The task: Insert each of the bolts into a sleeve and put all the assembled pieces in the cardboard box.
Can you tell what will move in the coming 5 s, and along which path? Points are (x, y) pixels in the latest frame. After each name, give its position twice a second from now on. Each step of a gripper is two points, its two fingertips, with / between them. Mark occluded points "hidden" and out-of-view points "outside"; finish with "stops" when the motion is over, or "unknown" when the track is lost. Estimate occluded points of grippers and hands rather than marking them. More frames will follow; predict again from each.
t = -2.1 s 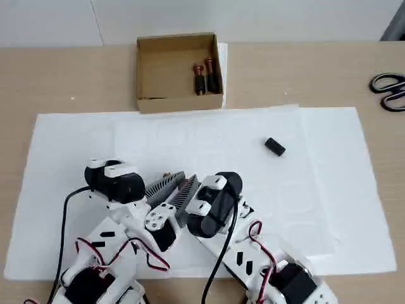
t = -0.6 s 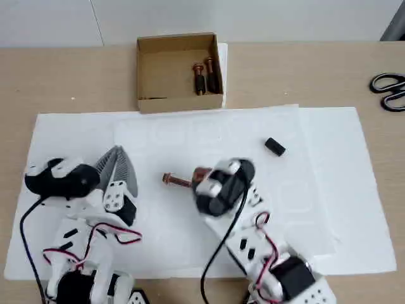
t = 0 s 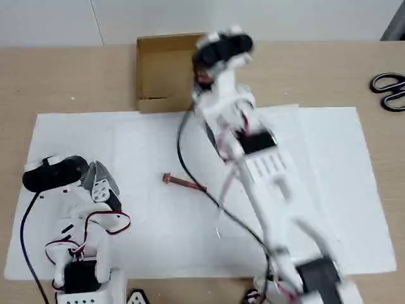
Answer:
copper bolt: (204, 82) (185, 70) (187, 75) (188, 79) stops
black sleeve: (204, 86) hidden hidden hidden (189, 85) stops
copper bolt: (184, 182) (184, 182) (184, 182) (184, 182) (184, 182) (184, 182) (184, 182) (184, 182) (184, 182) (183, 183) (171, 188)
white paper sheet: (199, 193) (199, 193) (199, 193) (199, 193) (199, 193) (199, 193) (199, 193) (199, 193) (199, 193) (198, 194) (191, 198)
left gripper: (93, 162)/(97, 161) (93, 162)/(97, 161) (93, 164)/(97, 164) (92, 163)/(96, 163) (89, 160)/(94, 160) (86, 158)/(91, 157) (83, 155)/(87, 154) (77, 150)/(81, 150) (73, 149)/(78, 148) stops
right gripper: (196, 87)/(209, 82) (180, 75)/(192, 72) (181, 82)/(193, 79) (188, 81)/(203, 78) (205, 74)/(220, 72) (229, 103)/(246, 96) (253, 136)/(273, 125) (265, 149)/(285, 136) (268, 152)/(285, 139) (268, 153)/(283, 142) (265, 156)/(273, 147)

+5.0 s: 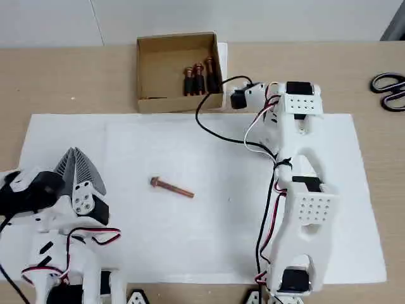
copper bolt: (171, 188) (171, 188) (171, 188) (171, 188) (171, 188) (171, 188) (171, 188) (171, 188) (168, 187) (166, 186) (162, 185)
left gripper: (72, 148)/(77, 148) (89, 121)/(95, 121) (115, 101)/(120, 101) (139, 137)/(146, 139) (144, 179)/(153, 183) (148, 181)/(158, 183) (152, 182)/(170, 179) (155, 184)/(178, 177) (154, 186)/(175, 179) (152, 188)/(172, 181) (150, 189)/(166, 183)
right gripper: (265, 156)/(273, 147) (277, 156)/(286, 146) (280, 185)/(290, 175) (281, 207)/(291, 198) (280, 213)/(290, 205) (282, 214)/(293, 205) (288, 216)/(298, 207) (291, 217)/(302, 209) (289, 217)/(300, 209) (288, 217)/(298, 209) (286, 217)/(297, 208)

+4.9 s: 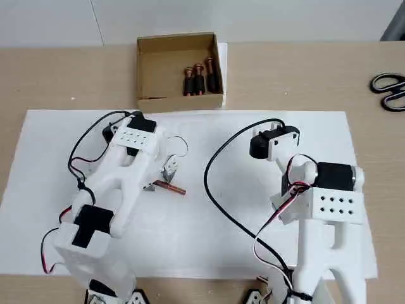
copper bolt: (164, 185) (159, 183) (161, 166) (162, 148) (159, 114) (146, 123) (138, 145) (139, 147) (173, 165) (177, 169) (181, 174)
left gripper: (151, 189)/(169, 182) (149, 185)/(159, 182) (154, 166)/(163, 163) (156, 146)/(166, 143) (153, 112)/(163, 109) (140, 118)/(150, 116) (132, 140)/(143, 136) (132, 143)/(143, 139) (165, 158)/(177, 155) (169, 162)/(181, 160) (174, 167)/(186, 166)
right gripper: (286, 217)/(297, 208) (286, 217)/(297, 208) (285, 217)/(296, 208) (280, 217)/(291, 209) (265, 218)/(277, 210) (248, 205)/(260, 198) (221, 179)/(233, 172) (204, 198)/(216, 191) (190, 194)/(204, 186) (188, 196)/(203, 187) (187, 198)/(202, 188)

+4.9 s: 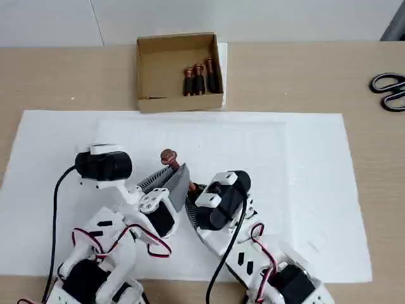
copper bolt: (180, 173) (183, 179) (185, 185) (187, 185) (190, 191) hidden (194, 193) (225, 171) (241, 124) (227, 74) (208, 58)
black sleeve: (197, 194) hidden hidden (193, 196) hidden hidden (196, 196) (226, 176) (241, 129) (227, 78) (209, 61)
left gripper: (173, 165)/(185, 164) (177, 174)/(189, 173) (180, 182)/(193, 181) (182, 186)/(198, 192) (178, 178)/(203, 188) (174, 170)/(202, 180) (161, 157)/(175, 161) (127, 150)/(132, 150) (120, 165)/(125, 164) (120, 168)/(125, 168) (120, 168)/(125, 168)
right gripper: (187, 198)/(202, 188) (187, 198)/(201, 189) (187, 199)/(199, 191) (187, 199)/(199, 191) (188, 200)/(200, 192) (188, 200)/(201, 192) (187, 199)/(202, 190) (216, 174)/(232, 170) (229, 127)/(246, 124) (216, 78)/(232, 74) (200, 63)/(214, 59)

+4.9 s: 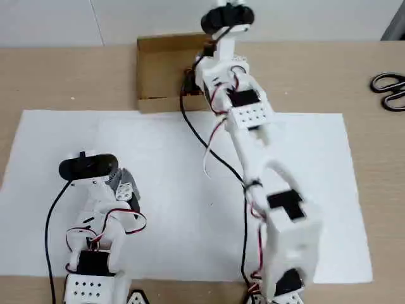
copper bolt: (189, 81) hidden hidden (174, 83) stops
black sleeve: (189, 85) hidden hidden (175, 87) stops
copper bolt: (211, 56) (194, 67) (191, 69) (183, 77) stops
black sleeve: (212, 58) (195, 70) (192, 71) (185, 78) stops
right gripper: (203, 61)/(217, 57) (189, 73)/(201, 69) (186, 73)/(201, 69) (184, 62)/(202, 58) (190, 50)/(207, 46) (211, 38)/(229, 35) (237, 25)/(254, 23) (258, 66)/(277, 65) (262, 146)/(277, 145) (254, 183)/(264, 182) (250, 199)/(257, 198)

